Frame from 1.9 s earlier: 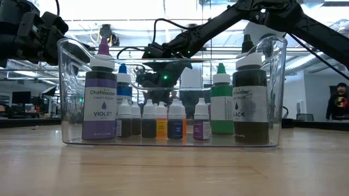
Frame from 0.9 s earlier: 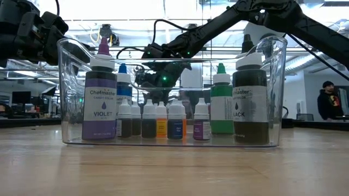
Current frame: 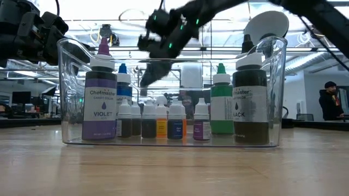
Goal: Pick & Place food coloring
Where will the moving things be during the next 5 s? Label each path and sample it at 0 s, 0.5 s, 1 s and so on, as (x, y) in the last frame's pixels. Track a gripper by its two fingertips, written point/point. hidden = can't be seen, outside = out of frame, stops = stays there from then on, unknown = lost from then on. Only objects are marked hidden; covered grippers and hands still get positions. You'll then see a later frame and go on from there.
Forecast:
small dark dropper bottle: (144, 92) (162, 82) (178, 88) (186, 116) (185, 119) stops
robot's right gripper: (143, 86)/(143, 87) (153, 52)/(152, 53) (176, 86)/(175, 87) (184, 106)/(183, 107) (176, 69)/(175, 74) outside outside outside outside (272, 16)/(268, 23) (281, 34)/(272, 40)

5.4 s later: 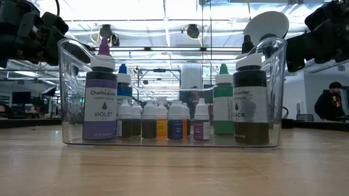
robot's left gripper: (99, 56)/(93, 49) (99, 33)/(92, 24) (107, 67)/(109, 61) (114, 94)/(120, 93) (115, 119)/(121, 119) (118, 123)/(122, 125) (115, 124)/(118, 125) (115, 120)/(118, 121) (116, 120)/(118, 121) (116, 117)/(117, 117) (139, 56)/(139, 56)

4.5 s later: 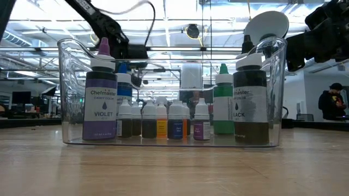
small red dropper bottle: hidden (135, 60) (164, 64) (174, 112) (171, 118) stops
robot's left gripper: (116, 117)/(117, 117) (139, 56)/(139, 56) (169, 60)/(167, 59) (180, 99)/(178, 99) (178, 111)/(177, 111) (178, 112)/(175, 112) (176, 82)/(172, 79) (126, 76)/(126, 74) (121, 101)/(119, 101) (129, 112)/(127, 113) (135, 111)/(134, 113)

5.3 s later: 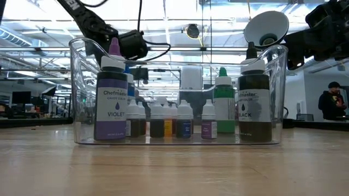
robot's left gripper: (139, 116)/(137, 119) (145, 124)/(144, 125) (151, 131)/(150, 132) (152, 129)/(151, 131) (161, 123)/(157, 127) (166, 119)/(161, 124) (169, 117)/(164, 122) (167, 122)/(162, 126) (169, 126)/(164, 130) (165, 129)/(164, 130) (165, 93)/(165, 94)

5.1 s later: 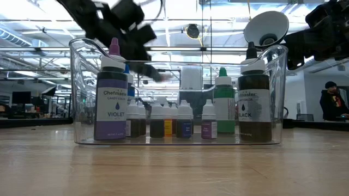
small orange dropper bottle: (161, 78) (162, 66) (164, 57) (167, 60) (169, 58) (172, 55) (179, 42) (187, 29) (194, 32) (201, 60) (208, 87)
robot's left gripper: (164, 81)/(164, 81) (163, 62)/(163, 62) (164, 60)/(164, 60) (169, 62)/(168, 61) (169, 61)/(169, 61) (169, 60)/(169, 59) (169, 60)/(169, 60) (170, 44)/(170, 40) (157, 27)/(155, 21) (156, 34)/(154, 30) (156, 35)/(153, 31)
robot's right gripper: (282, 44)/(273, 51) (278, 26)/(270, 35) (266, 24)/(263, 34) (213, 32)/(214, 37) (173, 46)/(175, 50) (169, 52)/(171, 55) (169, 53)/(170, 55) (176, 37)/(176, 37) outside (211, 55)/(209, 56) (218, 83)/(216, 83)

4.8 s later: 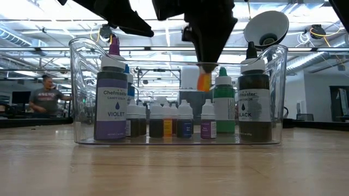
small orange dropper bottle: (204, 77) (213, 102) (221, 118) (225, 121) stops
large black coloring bottle: (254, 97) (254, 97) (259, 97) stops
robot's left gripper: (156, 35)/(153, 31) (156, 35)/(153, 31) (156, 35)/(153, 30) (156, 34)/(154, 30) (149, 35)/(147, 31) (113, 29)/(107, 19) (104, 44)/(97, 33) (103, 51)/(96, 41) (104, 61)/(97, 51) (104, 71)/(99, 62) (98, 77)/(97, 69)
robot's right gripper: (214, 70)/(213, 71) (222, 98)/(220, 98) (230, 113)/(227, 113) (224, 100)/(219, 103) outside outside outside outside (288, 20)/(279, 28) (285, 26)/(276, 32) (284, 30)/(276, 36)

